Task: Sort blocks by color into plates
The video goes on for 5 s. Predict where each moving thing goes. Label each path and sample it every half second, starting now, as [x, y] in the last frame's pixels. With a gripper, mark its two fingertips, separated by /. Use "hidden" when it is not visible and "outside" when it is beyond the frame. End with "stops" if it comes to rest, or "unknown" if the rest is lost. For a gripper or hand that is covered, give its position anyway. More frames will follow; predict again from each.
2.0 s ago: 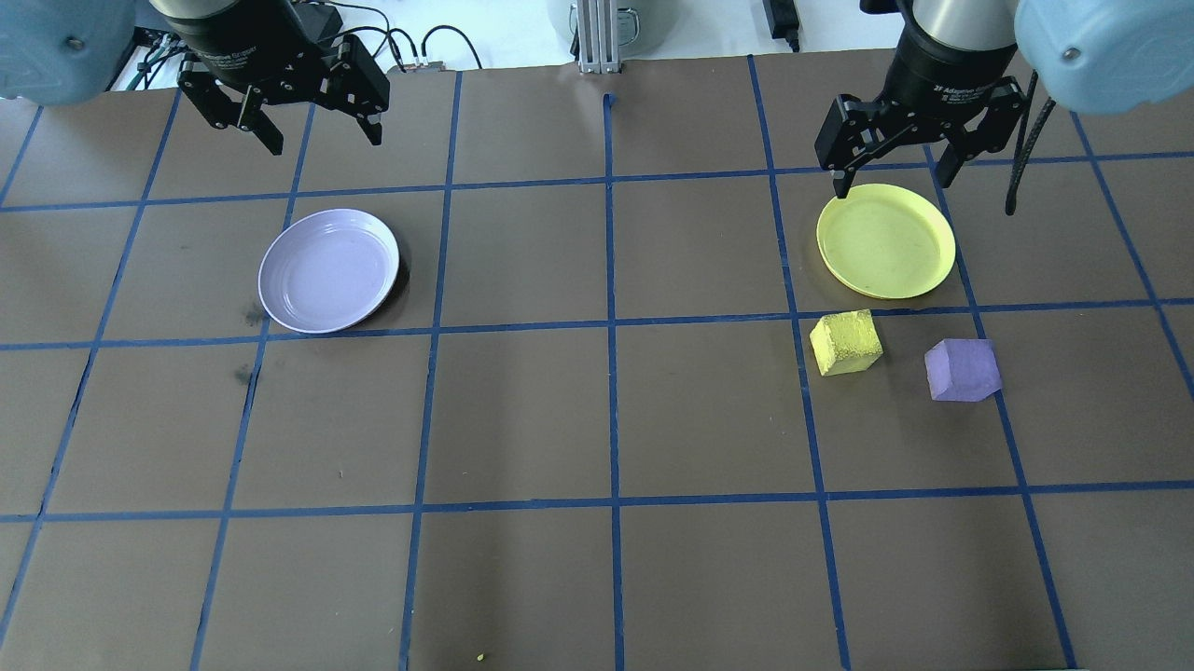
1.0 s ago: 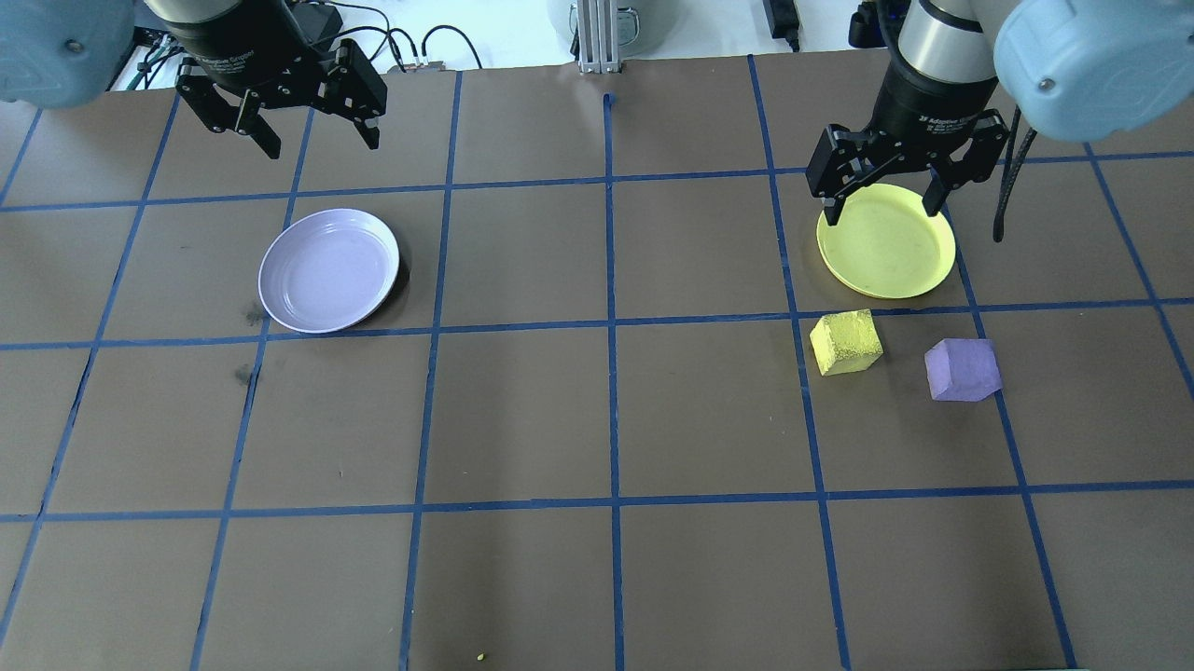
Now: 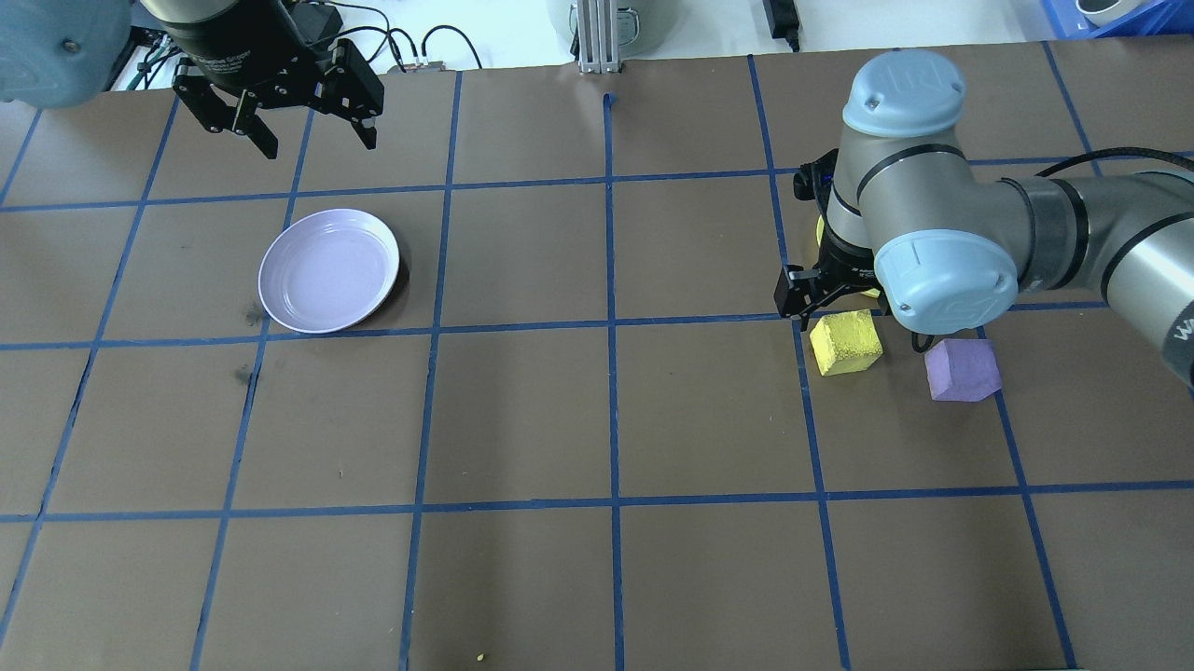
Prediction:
yellow block: [845, 341] [845, 341] [845, 341] [849, 326] [875, 231] [890, 213] [890, 224] stops
robot's right gripper: [803, 325]/[881, 310] [827, 329]/[897, 315] [836, 344]/[870, 337] [828, 328]/[866, 325] [848, 226]/[889, 224] [866, 212]/[928, 211] [875, 214]/[943, 213] [933, 241]/[1008, 244] [931, 333]/[1005, 338] [946, 373]/[980, 375] [951, 375]/[978, 376]

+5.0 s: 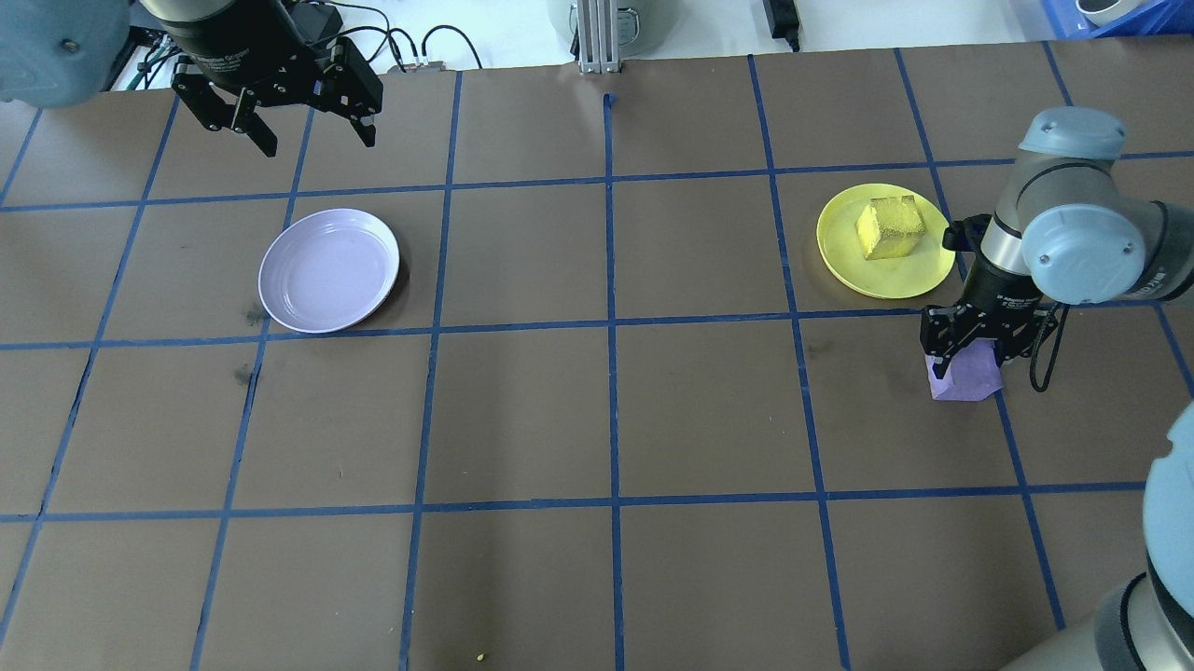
purple block: [963, 369] [863, 364] [670, 384] [542, 395] [535, 391] stops
robot's left gripper: [276, 148]/[367, 139] [277, 149]/[368, 139] [276, 150]/[367, 141] [254, 150]/[348, 145] [256, 154]/[350, 149] [253, 154]/[347, 149] [330, 204]/[417, 201] [424, 300]/[503, 304] [449, 339]/[526, 342] [484, 367]/[555, 375] [494, 369]/[561, 383]
robot's right gripper: [951, 375]/[978, 376] [856, 369]/[886, 374] [653, 389]/[684, 395] [523, 394]/[564, 405] [503, 384]/[574, 402] [522, 362]/[593, 380] [650, 284]/[728, 304] [786, 263]/[885, 277] [797, 235]/[902, 245] [791, 220]/[894, 225] [792, 218]/[896, 222]

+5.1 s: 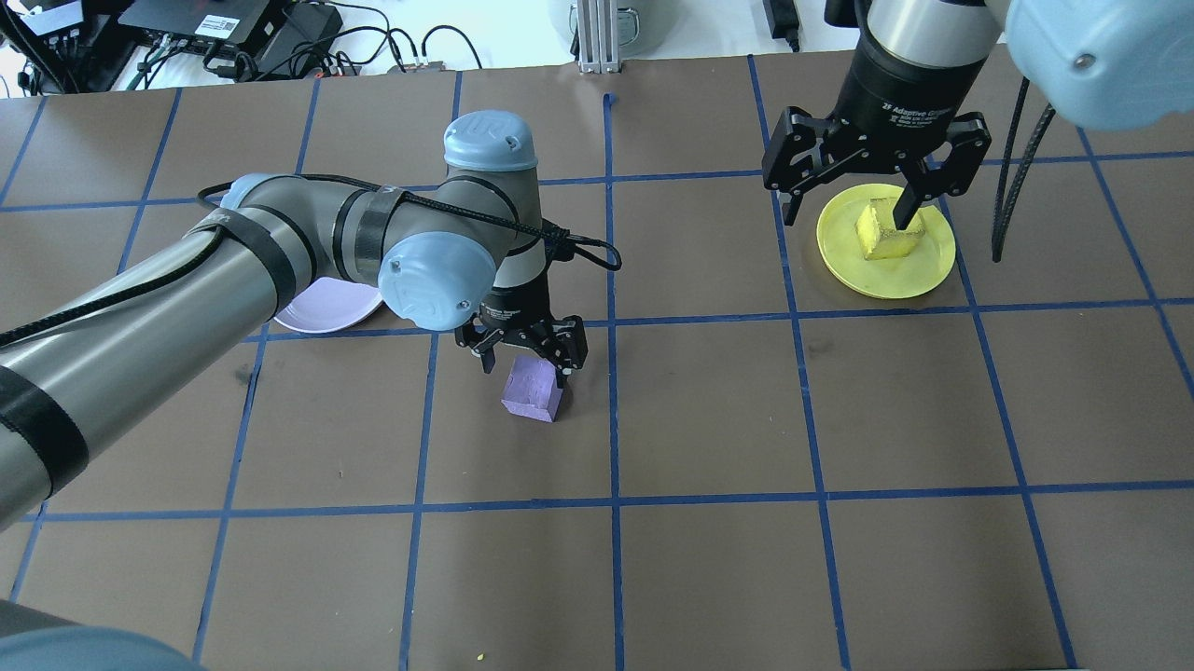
purple block: [534, 388] [534, 388] [531, 385] [501, 356] [420, 284] [308, 229] [313, 243] [345, 243] stops
robot's left gripper: [495, 370]/[561, 385] [504, 381]/[570, 396] [541, 389]/[541, 389] [508, 359]/[508, 359] [374, 246]/[374, 246] [310, 225]/[310, 225] [283, 233]/[339, 244] [285, 232]/[348, 244] [268, 205]/[337, 216] [278, 185]/[362, 186] [302, 178]/[396, 181]

